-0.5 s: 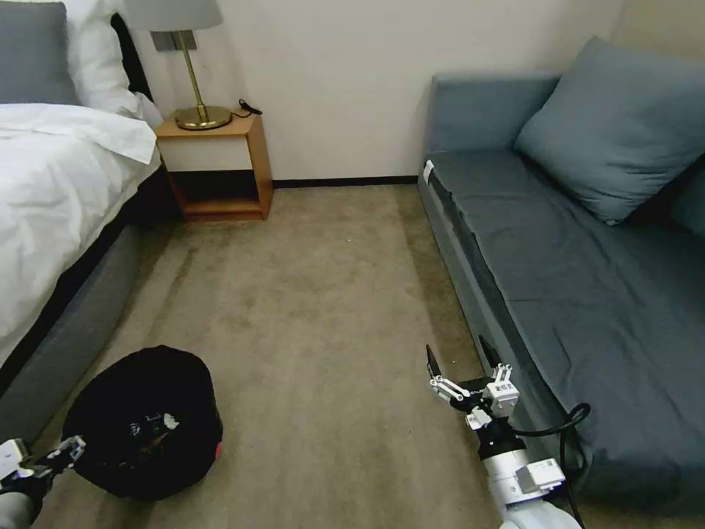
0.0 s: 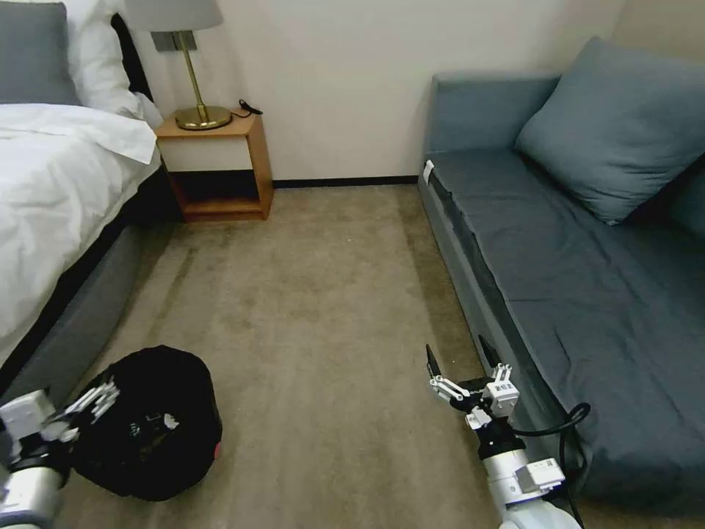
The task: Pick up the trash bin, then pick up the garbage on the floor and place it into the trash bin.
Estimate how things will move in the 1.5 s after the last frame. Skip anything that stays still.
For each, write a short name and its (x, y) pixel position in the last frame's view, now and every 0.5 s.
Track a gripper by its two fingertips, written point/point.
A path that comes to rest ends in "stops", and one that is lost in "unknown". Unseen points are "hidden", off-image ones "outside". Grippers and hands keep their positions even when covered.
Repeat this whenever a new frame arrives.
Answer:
robot's left gripper: (26, 407)/(90, 378) (128, 347)/(191, 344) (177, 347)/(234, 348) (175, 348)/(232, 348)

